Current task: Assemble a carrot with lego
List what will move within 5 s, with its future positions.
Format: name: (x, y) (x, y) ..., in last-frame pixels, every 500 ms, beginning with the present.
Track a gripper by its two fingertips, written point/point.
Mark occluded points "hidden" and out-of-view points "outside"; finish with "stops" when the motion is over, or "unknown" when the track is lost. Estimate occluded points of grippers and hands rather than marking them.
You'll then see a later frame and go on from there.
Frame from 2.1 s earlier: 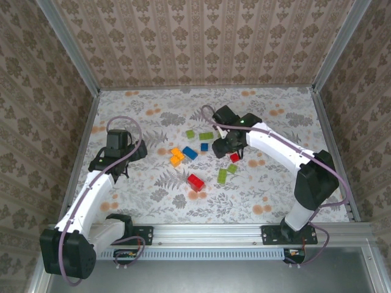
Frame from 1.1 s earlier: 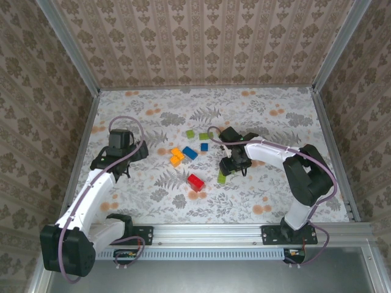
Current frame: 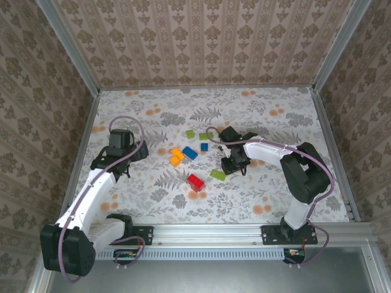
robot's right gripper: (228, 171)/(234, 168) (227, 171)/(235, 168) (225, 171)/(234, 168) (225, 170)/(231, 168) (210, 174)/(215, 170) (201, 179)/(205, 174) (198, 182)/(203, 177) stops

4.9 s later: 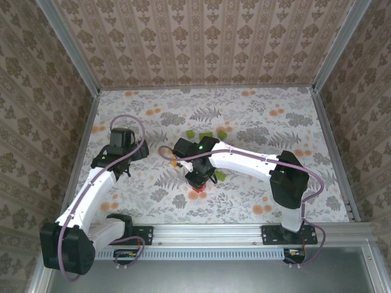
robot's right gripper: (197, 185)/(202, 179) (197, 184)/(202, 179) (194, 182)/(198, 177) (192, 183)/(196, 177) (188, 182)/(198, 171) (215, 176)/(226, 165) (216, 178)/(227, 167) (216, 178)/(223, 170) (216, 176)/(221, 171) (201, 175)/(206, 169) (194, 178)/(199, 172)

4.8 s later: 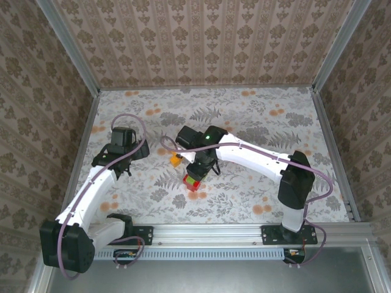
long green lego brick: hidden (194, 177) (194, 178) (193, 179) (193, 179) (193, 179) (193, 179) (194, 181) (198, 188) (199, 190) (200, 192)
red lego stack: (192, 183) (192, 183) (192, 183) (192, 183) (192, 183) (192, 183) (192, 183) (192, 185) (196, 192) (198, 195) (199, 196)
robot's right gripper: (196, 176)/(201, 170) (192, 178)/(196, 172) (191, 180)/(195, 174) (189, 181)/(194, 175) (191, 182)/(195, 176) (190, 182)/(194, 176) (190, 182)/(194, 176) (190, 182)/(193, 176) (196, 190)/(198, 184) (199, 196)/(201, 188) (197, 198)/(199, 182)

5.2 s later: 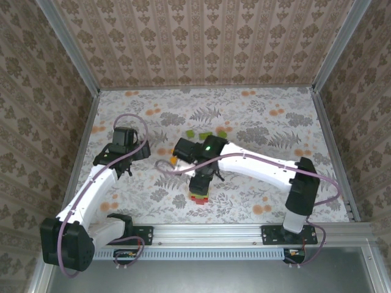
robot's left gripper: (121, 151)/(143, 147) (122, 150)/(144, 146) (122, 150)/(144, 146) (122, 150)/(144, 146) (122, 150)/(144, 146) (149, 145)/(167, 151) (176, 165)/(187, 183) (188, 176)/(197, 197) (196, 186)/(203, 209) (195, 183)/(202, 207) (193, 180)/(201, 202)
robot's right gripper: (199, 189)/(204, 172) (226, 158)/(240, 150) (229, 157)/(242, 151) (229, 159)/(240, 155) (231, 160)/(238, 157) (232, 161)/(238, 159) (227, 160)/(233, 158) (226, 161)/(232, 159) (226, 160)/(232, 158) (225, 162)/(231, 160) (224, 163)/(230, 161)

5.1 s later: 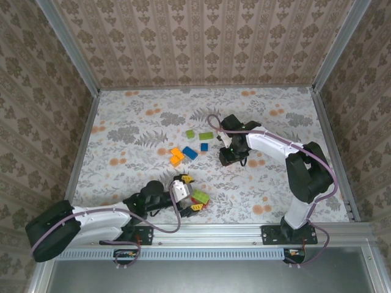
long green lego brick: (200, 196) (202, 195) (202, 195) (202, 195) (202, 194) (203, 192) (204, 192) (204, 191) stops
red lego stack: (200, 200) (201, 200) (201, 200) (202, 200) (202, 199) (203, 198) (204, 197) (204, 197) stops
robot's left gripper: (194, 181)/(201, 203) (197, 185)/(202, 203) (201, 189)/(203, 203) (202, 192)/(203, 201) (203, 192)/(204, 200) (204, 191)/(204, 199) (205, 190)/(206, 197) stops
robot's right gripper: (224, 163)/(230, 161) (224, 163)/(230, 161) (225, 163)/(230, 161) (225, 164)/(230, 162) (222, 167)/(227, 165) (223, 170)/(229, 168) (218, 186)/(225, 185) (213, 189)/(220, 188) stops

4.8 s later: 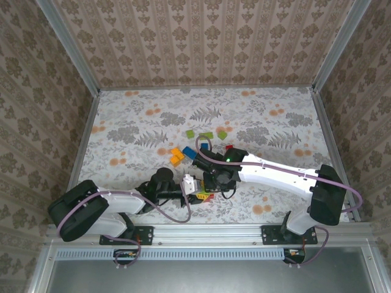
small red lego brick: hidden hidden hidden hidden (214, 185) (214, 184) (214, 183) (214, 181) (212, 179) (210, 176) (209, 175)
robot's left gripper: (206, 188)/(207, 195) (207, 187)/(207, 195) (207, 187)/(207, 195) (207, 187)/(208, 194) (206, 185)/(208, 196) (203, 181)/(206, 204) stops
robot's right gripper: (210, 188)/(217, 188) (211, 188)/(218, 187) (210, 188)/(219, 188) (208, 188)/(223, 187) (209, 185)/(225, 184) (216, 185)/(232, 184) (223, 197)/(238, 196) (224, 193)/(240, 193) (226, 188)/(241, 188) (222, 181)/(237, 181) (220, 175)/(234, 175)

